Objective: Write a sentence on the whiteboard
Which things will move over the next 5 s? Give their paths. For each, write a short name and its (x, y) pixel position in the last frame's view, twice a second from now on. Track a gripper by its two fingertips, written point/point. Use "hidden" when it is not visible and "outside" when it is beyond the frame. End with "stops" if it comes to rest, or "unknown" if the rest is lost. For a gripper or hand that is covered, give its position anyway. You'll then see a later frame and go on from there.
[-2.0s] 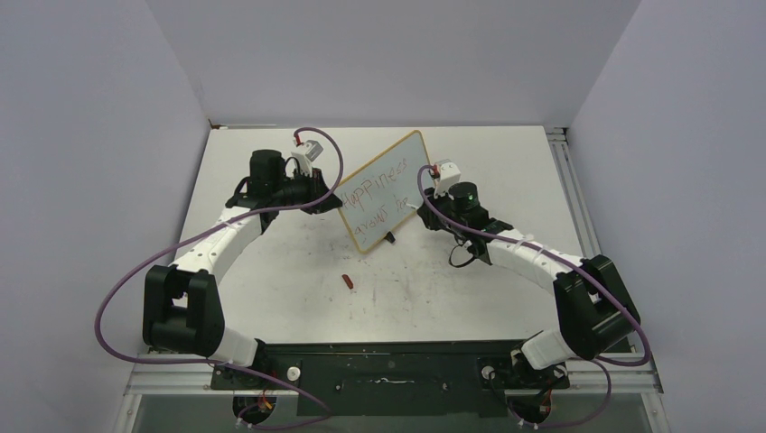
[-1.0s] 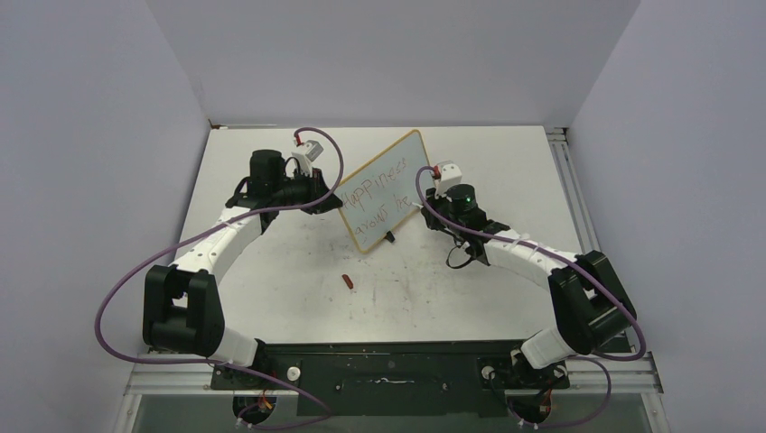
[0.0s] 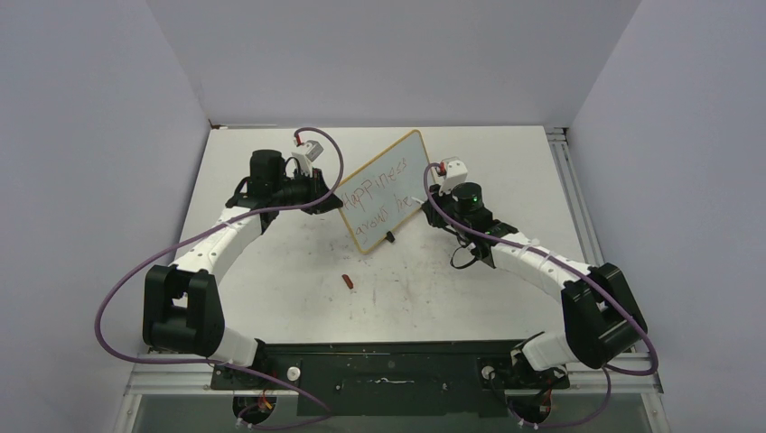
robot's right gripper: (423, 206)/(428, 204) (422, 203)/(427, 202) (421, 204)/(426, 202) (421, 203)/(425, 202) (422, 204)/(427, 202) (422, 207)/(427, 206) (422, 206)/(427, 205) (421, 201)/(426, 200) (421, 196)/(427, 195) (425, 193)/(430, 192) (430, 192)/(435, 191)

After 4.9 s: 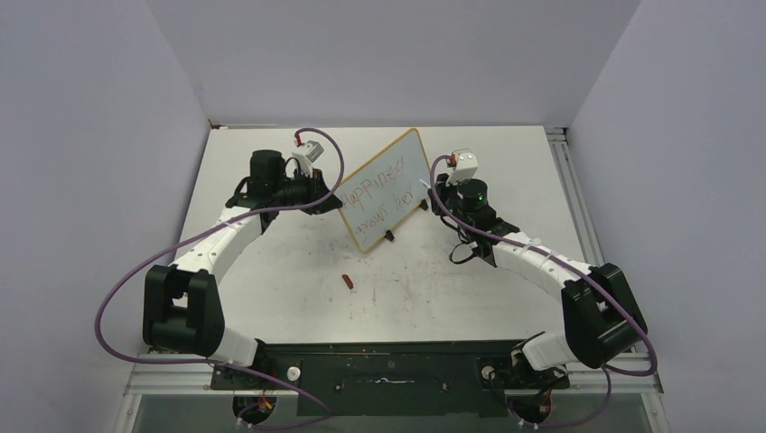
robot's right gripper: (430, 191)/(435, 190) (429, 197)/(434, 196) (426, 201)/(431, 200) (425, 202)/(430, 200) (425, 198)/(430, 197) (425, 198)/(430, 197) (424, 200)/(429, 199) (424, 205)/(429, 204) (426, 205)/(431, 204) (430, 201)/(435, 201) (434, 197)/(439, 197)

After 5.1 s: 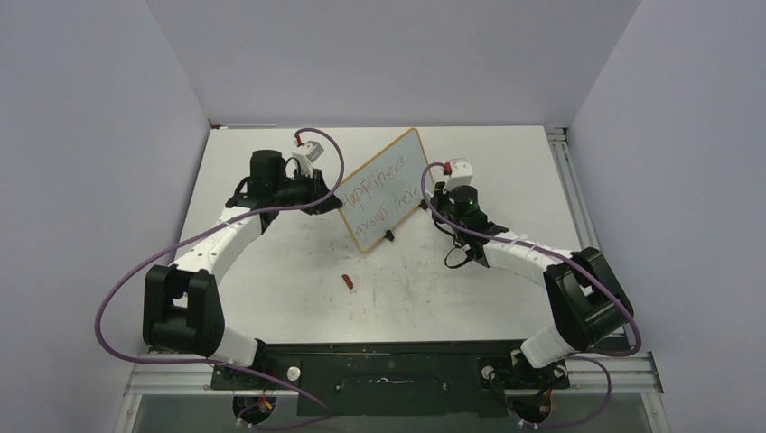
white marker pen: (437, 202) (435, 204) (434, 205) (434, 205) (453, 197) (466, 198) (468, 209) (462, 215) (460, 219) (452, 221) (434, 228)
robot's left gripper: (340, 202)/(342, 203) (340, 202)/(342, 203) (340, 202)/(342, 203) (340, 202)/(341, 203) (326, 197)/(344, 203) (304, 230)/(329, 232) (333, 282)/(355, 280) (339, 282)/(354, 279) (335, 281)/(345, 280) (342, 280)/(344, 279) (349, 254)/(351, 253)
robot's right gripper: (433, 200)/(438, 199) (430, 202)/(435, 202) (429, 202)/(434, 202) (429, 202)/(434, 202) (451, 185)/(457, 185) (466, 198)/(471, 198) (468, 213)/(473, 212) (464, 220)/(469, 219) (461, 222)/(466, 221) (453, 225)/(458, 223) (439, 232)/(443, 229)

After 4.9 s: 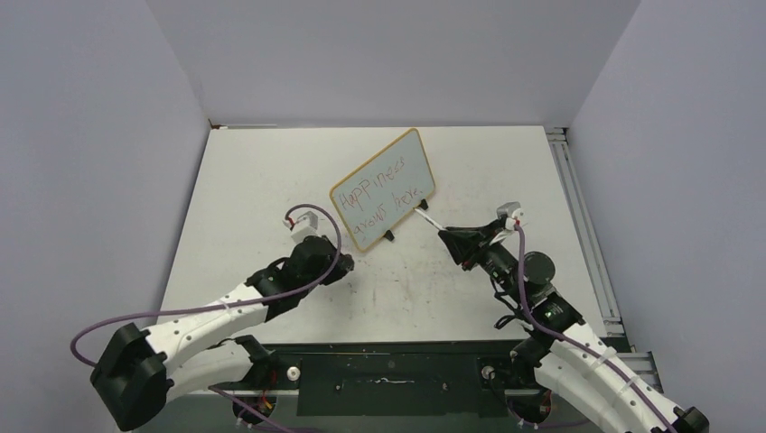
white marker pen: (438, 226) (409, 238) (386, 249) (378, 246) (373, 244) (370, 243) (369, 242) (368, 242) (366, 241) (363, 238) (360, 236)
robot's left gripper: (348, 261)/(350, 260) (346, 211)/(346, 209) (343, 211)/(343, 209) (335, 210)/(334, 208) (338, 212)/(337, 210) stops
robot's right gripper: (440, 231)/(445, 228) (425, 233)/(429, 229) (385, 261)/(390, 256) (380, 252)/(385, 248) (375, 251)/(380, 247) (373, 251)/(378, 247) (372, 250)/(377, 246) (371, 250)/(376, 246) (371, 245)/(377, 241) (362, 241)/(368, 237) (359, 237)/(365, 233)

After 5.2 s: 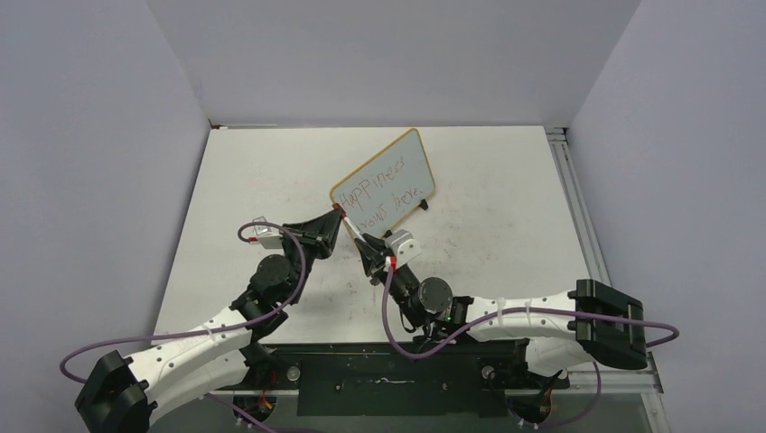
white marker pen: (358, 234) (352, 230) (350, 227) (349, 224) (359, 219) (379, 212) (370, 255) (361, 269) (352, 280) stops
red marker cap: (340, 211) (335, 206) (333, 203) (331, 200) (342, 196) (363, 192) (352, 239) (345, 255) (339, 268) stops
robot's left gripper: (341, 211)/(341, 209) (338, 207)/(337, 206) (336, 205)/(336, 203) (335, 201)/(334, 200) (333, 202)/(332, 200) (327, 190)/(335, 177) (245, 167)/(276, 155) (236, 206)/(273, 199) (236, 204)/(274, 198) (235, 204)/(274, 198) (222, 205)/(262, 196)
robot's right gripper: (357, 236)/(363, 232) (354, 231)/(360, 228) (354, 227)/(359, 224) (351, 223)/(357, 220) (353, 225)/(359, 220) (380, 219)/(386, 216) (373, 261)/(378, 257) (358, 292)/(362, 288) (349, 286)/(364, 276) (366, 256)/(395, 241) (464, 205)/(502, 206)

